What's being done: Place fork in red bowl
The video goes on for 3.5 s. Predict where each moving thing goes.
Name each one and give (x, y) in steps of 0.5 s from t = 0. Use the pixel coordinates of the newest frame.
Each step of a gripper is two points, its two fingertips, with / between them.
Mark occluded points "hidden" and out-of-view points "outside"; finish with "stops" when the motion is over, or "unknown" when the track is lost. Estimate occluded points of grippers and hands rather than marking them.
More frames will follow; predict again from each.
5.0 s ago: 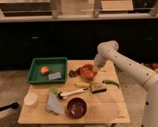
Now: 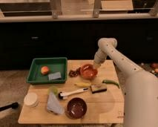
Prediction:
metal fork: (99, 67) (99, 67) (99, 67) (99, 66) (99, 66) (98, 67) (97, 67) (96, 68)
robot's right gripper: (94, 70)/(94, 68) (94, 70)/(94, 68) (94, 70)/(93, 67) (94, 71)/(93, 67) (94, 70)/(94, 68) (94, 70)/(93, 69) (92, 70)/(92, 69) (92, 73)/(90, 67)

